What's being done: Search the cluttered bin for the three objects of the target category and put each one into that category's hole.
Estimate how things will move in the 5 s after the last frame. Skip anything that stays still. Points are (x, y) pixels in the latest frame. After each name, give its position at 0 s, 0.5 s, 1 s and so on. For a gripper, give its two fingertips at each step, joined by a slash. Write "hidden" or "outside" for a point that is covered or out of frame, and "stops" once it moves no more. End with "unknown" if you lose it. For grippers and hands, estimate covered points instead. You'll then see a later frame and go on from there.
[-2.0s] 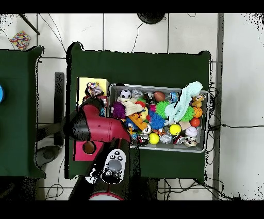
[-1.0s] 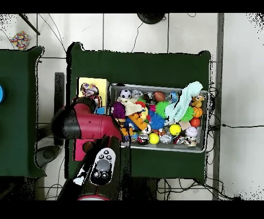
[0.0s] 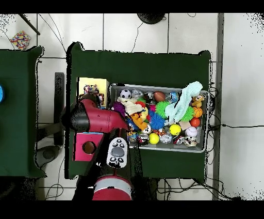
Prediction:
gripper: (98, 92)/(98, 92) (98, 91)/(98, 91) (97, 93)/(97, 93) (98, 93)/(98, 93) (97, 94)/(100, 94) (97, 95)/(100, 94) (97, 95)/(99, 95) (97, 95)/(99, 95) (95, 96)/(98, 95) (96, 97)/(100, 97) (95, 100)/(103, 98)

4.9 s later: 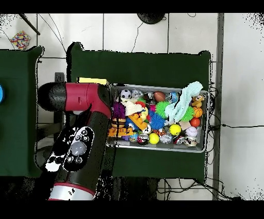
gripper: (95, 100)/(103, 98) (96, 102)/(104, 100) (93, 103)/(102, 102) (96, 100)/(96, 100) (96, 91)/(96, 91) (91, 83)/(91, 83) (87, 85)/(87, 85) (90, 90)/(90, 90) (91, 91)/(91, 91) (94, 92)/(94, 92) (92, 93)/(92, 93)

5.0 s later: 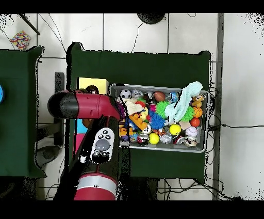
gripper: (93, 93)/(93, 93) (90, 92)/(90, 92) (91, 94)/(91, 94) (103, 90)/(103, 90) (138, 80)/(138, 80) (155, 79)/(155, 79) (151, 80)/(151, 80) (155, 85)/(155, 85) (167, 88)/(167, 88) (174, 78)/(174, 78) (168, 74)/(179, 73)

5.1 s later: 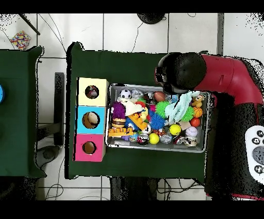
gripper: (168, 75)/(179, 74) (172, 76)/(181, 74) (172, 78)/(181, 76) (173, 78)/(182, 75) (170, 71)/(179, 68) (163, 74)/(172, 71) (166, 76)/(174, 72) (181, 77)/(190, 74) (188, 88)/(198, 85) (189, 96)/(198, 93) (187, 101)/(196, 99)

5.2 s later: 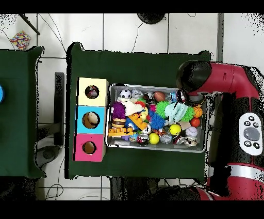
gripper: (187, 102)/(196, 101) (185, 97)/(194, 95) (181, 84)/(190, 83) (177, 89)/(186, 88) (172, 93)/(180, 91) (174, 91)/(183, 89) (178, 91)/(187, 89) (178, 92)/(186, 89) (182, 82)/(190, 80) (182, 84)/(190, 81) (179, 93)/(187, 90)

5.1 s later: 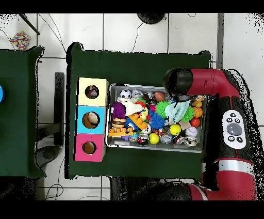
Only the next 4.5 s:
gripper: (179, 93)/(187, 90) (179, 95)/(187, 92) (183, 93)/(191, 90) (182, 94)/(190, 91) (181, 95)/(189, 92) (179, 97)/(187, 94) (184, 98)/(192, 95) (188, 97)/(196, 94) stops

